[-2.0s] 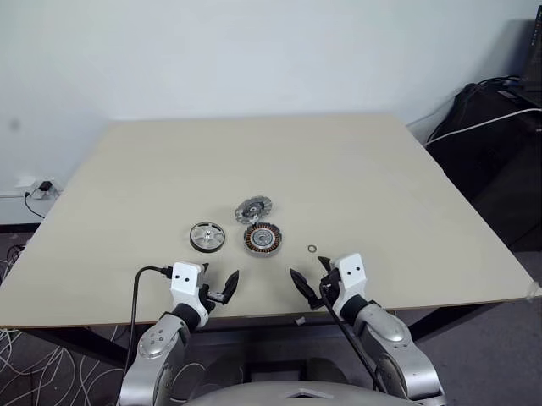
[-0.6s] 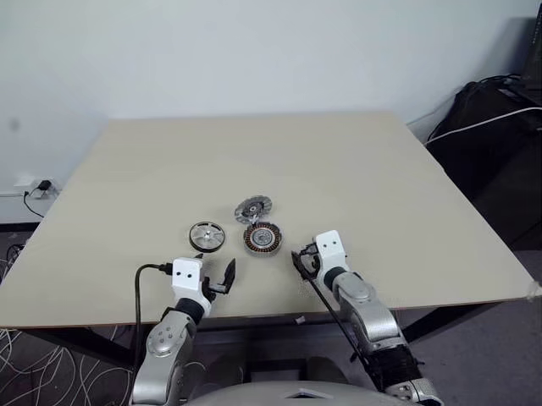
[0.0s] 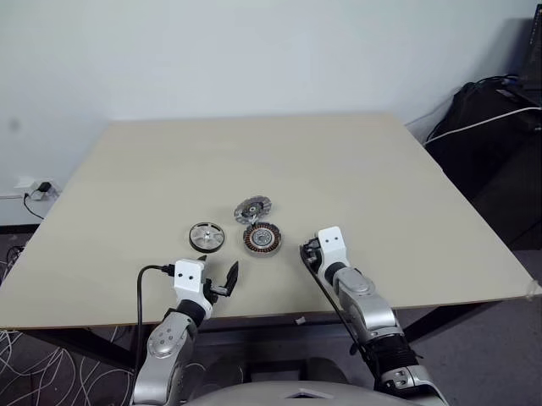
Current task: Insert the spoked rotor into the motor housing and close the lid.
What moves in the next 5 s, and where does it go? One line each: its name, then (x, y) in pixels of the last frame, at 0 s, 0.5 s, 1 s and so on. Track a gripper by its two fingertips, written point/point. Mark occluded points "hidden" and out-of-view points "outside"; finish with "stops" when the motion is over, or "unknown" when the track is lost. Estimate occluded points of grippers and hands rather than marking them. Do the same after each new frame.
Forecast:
small metal ring: (312, 249) (297, 245) (271, 236) (260, 236) (256, 236) hidden hidden hidden hidden hidden (252, 238)
right gripper: (302, 246)/(314, 244) (293, 245)/(299, 242) (267, 236)/(273, 234) (256, 237)/(261, 234) (252, 235)/(258, 233) (248, 233)/(254, 229) (246, 233)/(252, 230) (246, 234)/(252, 232) (249, 233)/(255, 231) (252, 232)/(258, 229) (254, 232)/(259, 228)

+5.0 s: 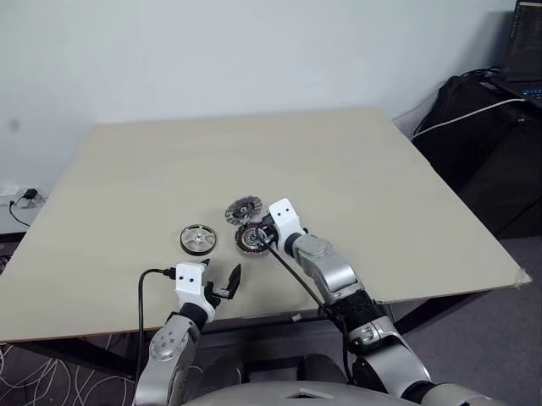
left gripper: (209, 258)/(240, 263) (209, 258)/(240, 263) (209, 258)/(241, 263) (210, 258)/(241, 263) (210, 258)/(241, 263) (210, 259)/(242, 263) (211, 260)/(242, 264) (211, 260)/(242, 265) (199, 261)/(225, 262) (184, 256)/(198, 251) (189, 250)/(195, 244)
right gripper: (254, 232)/(259, 228) (250, 235)/(255, 231) (247, 236)/(253, 233) (245, 236)/(251, 233) (244, 236)/(250, 233) (242, 232)/(248, 229) (242, 229)/(248, 226) (244, 230)/(250, 227) (263, 242)/(267, 239) (284, 257)/(286, 254) (283, 258)/(286, 255)

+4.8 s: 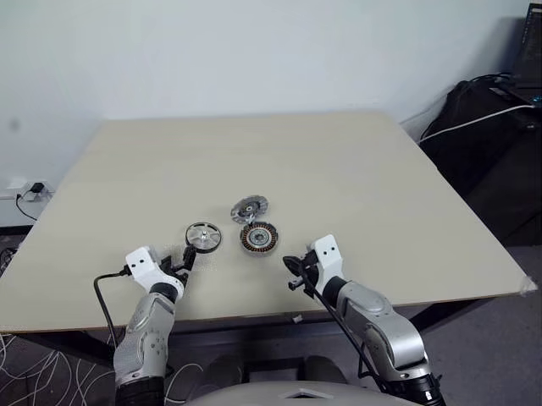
spoked rotor: (203, 237) (205, 236) (207, 236) (224, 242) (252, 237) (251, 235) (256, 234) (261, 232) (261, 233) stops
left gripper: (186, 251)/(193, 244) (193, 249)/(197, 243) (199, 246)/(202, 241) (215, 255)/(218, 248) (244, 247)/(246, 241) (242, 245)/(244, 239) (248, 243)/(250, 237) (253, 241)/(255, 235) (254, 243)/(259, 223) (249, 244)/(255, 221) (232, 252)/(232, 243)
right gripper: (283, 259)/(285, 256) (283, 256)/(286, 254) (284, 253)/(286, 251) (285, 255)/(288, 254) (285, 255)/(288, 254) (285, 255)/(288, 253) (286, 255)/(288, 253) (286, 255)/(289, 254) (286, 255)/(289, 253) (285, 253)/(288, 251) (278, 242)/(281, 240)

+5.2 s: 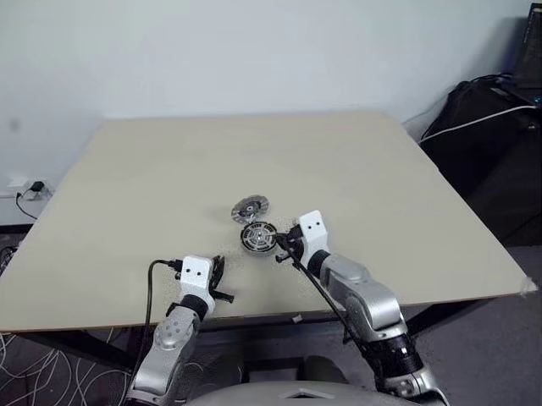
spoked rotor: (259, 237) (257, 238) (257, 238) (257, 237) (257, 237) (257, 237) (259, 238) (269, 242) (280, 248) (278, 249) (275, 249)
motor housing with copper coils: (259, 239) (257, 239) (257, 239) (257, 239) (257, 239) (257, 239) (259, 240) (268, 245) (277, 251) stops
round grey motor lid: (250, 209) (247, 210) (247, 210) (248, 210) (248, 210) (248, 209) (255, 210) (280, 214) (303, 220) (302, 223) (301, 226)
left gripper: (224, 257)/(218, 255) (235, 263)/(234, 261) (240, 266)/(239, 263) stops
right gripper: (274, 236)/(277, 233) (252, 223)/(257, 220) (256, 231)/(261, 228) (257, 237)/(262, 228) (259, 244)/(263, 229) (257, 243)/(261, 230) (258, 239)/(261, 233) (267, 242)/(271, 237) (274, 247)/(279, 241) (270, 248)/(274, 242) (266, 249)/(269, 243)

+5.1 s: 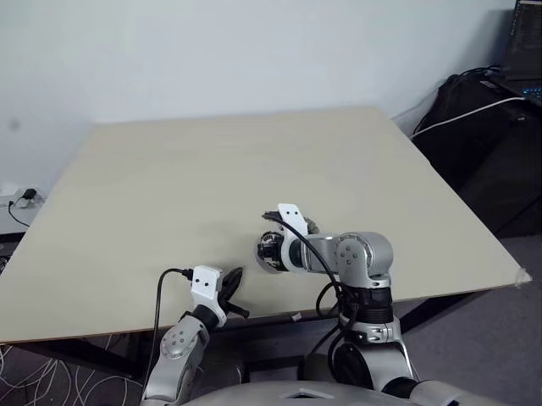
round grey motor lid: (301, 227) (301, 227) hidden (287, 232) (284, 232) (281, 235) (269, 249) stops
right gripper: (265, 250)/(268, 243) (252, 249)/(252, 243) (231, 228)/(232, 224) (260, 161)/(273, 154) (298, 218)/(320, 206) (278, 239)/(284, 222) (263, 248)/(272, 238) (255, 245)/(264, 233) (257, 247)/(265, 222) (260, 263)/(266, 233) (265, 263)/(270, 235)

